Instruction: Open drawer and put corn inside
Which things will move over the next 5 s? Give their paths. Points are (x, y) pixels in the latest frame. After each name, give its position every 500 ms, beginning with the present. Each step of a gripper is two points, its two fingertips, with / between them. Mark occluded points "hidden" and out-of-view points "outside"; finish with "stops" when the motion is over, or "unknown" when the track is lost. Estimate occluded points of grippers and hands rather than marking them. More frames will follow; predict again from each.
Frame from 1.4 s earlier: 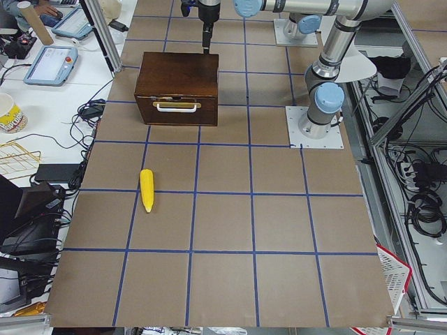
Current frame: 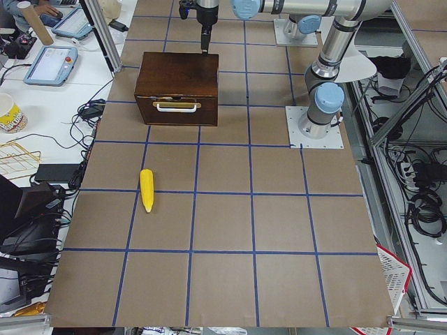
robot's left gripper: (205, 57)/(208, 43) (194, 67)/(196, 53) (181, 93)/(183, 75) (176, 118)/(178, 99) (174, 125)/(176, 105) (174, 126)/(175, 106) (174, 127)/(176, 107) (175, 128)/(176, 109) stops

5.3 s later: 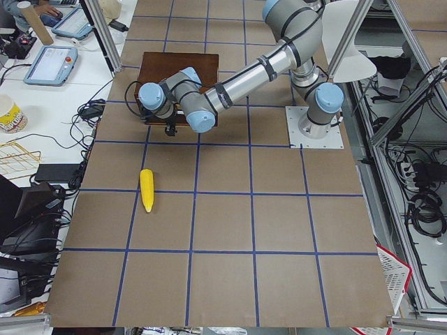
wooden drawer with white handle: (177, 107) (176, 110) (176, 113) (176, 116) (176, 118) stops
robot's left gripper: (176, 131)/(177, 112) (176, 137)/(177, 118) (176, 139)/(177, 120) (178, 146)/(178, 126) (177, 151)/(177, 132) (176, 154)/(176, 134) (171, 155)/(173, 135) (159, 166)/(170, 148) (146, 178)/(164, 165) (138, 184)/(159, 176) (139, 186)/(160, 181)

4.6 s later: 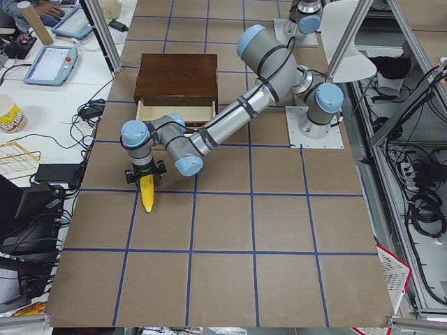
yellow corn cob: (147, 190) (147, 190) (147, 190) (147, 188) (148, 182) (151, 163) (154, 134) (159, 111) (164, 109) (170, 109) (175, 110)
robot's left gripper: (139, 185)/(159, 178) (138, 186)/(159, 182) (138, 188)/(158, 185) (142, 189)/(152, 188) (143, 183)/(153, 181) (146, 165)/(154, 161) (151, 138)/(155, 133) (157, 114)/(159, 108) (165, 103)/(165, 98) (171, 111)/(171, 106) (175, 114)/(175, 109)

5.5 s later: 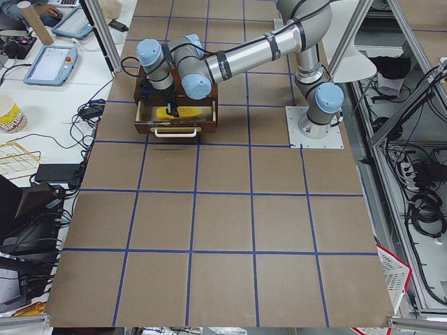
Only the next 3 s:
robot's left gripper: (178, 116)/(178, 112) (174, 121)/(176, 106) (173, 116)/(175, 99) (179, 83)/(180, 67) (194, 51)/(196, 37) (207, 55)/(208, 41) (207, 57)/(208, 42)

